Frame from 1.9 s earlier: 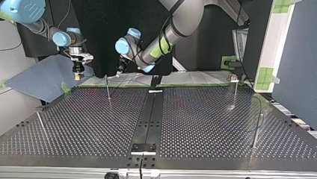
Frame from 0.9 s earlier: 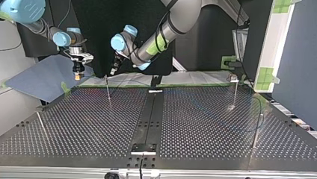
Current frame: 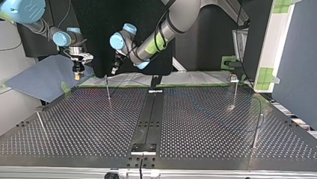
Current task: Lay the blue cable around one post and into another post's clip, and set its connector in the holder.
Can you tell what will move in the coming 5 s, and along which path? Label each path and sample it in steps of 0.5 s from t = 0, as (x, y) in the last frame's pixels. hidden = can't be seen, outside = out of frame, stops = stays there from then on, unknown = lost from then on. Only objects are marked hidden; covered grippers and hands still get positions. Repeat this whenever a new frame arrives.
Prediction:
robot's left gripper: (114, 71) (116, 73) (117, 74) (124, 74) (126, 72) (130, 69) (136, 66) (142, 64) (150, 58) (160, 51) (166, 44)

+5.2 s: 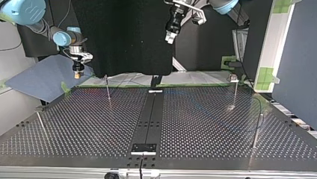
blue cable with connector: (191, 100) (189, 100) (185, 99) (180, 99) (175, 98) (172, 98) (170, 98) (169, 98) (170, 98) (166, 97) (163, 96)
robot's right gripper: (79, 75) (74, 77) (70, 84) (66, 92) (62, 101) (61, 104) (55, 107) (49, 102) (53, 97) (42, 99) (31, 99)

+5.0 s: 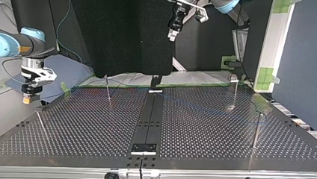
robot's right gripper: (31, 99) (33, 98) (34, 98) (34, 102) (42, 100) (40, 102) (41, 103) (39, 104) (39, 105) (41, 104) (42, 106)

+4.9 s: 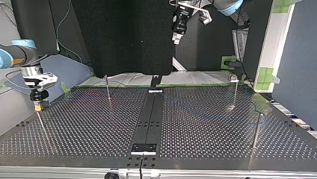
robot's right gripper: (42, 106) (40, 106) (43, 105) (46, 100) (46, 102) (44, 103) (41, 105) (39, 105) (39, 105) (39, 106) (42, 105)

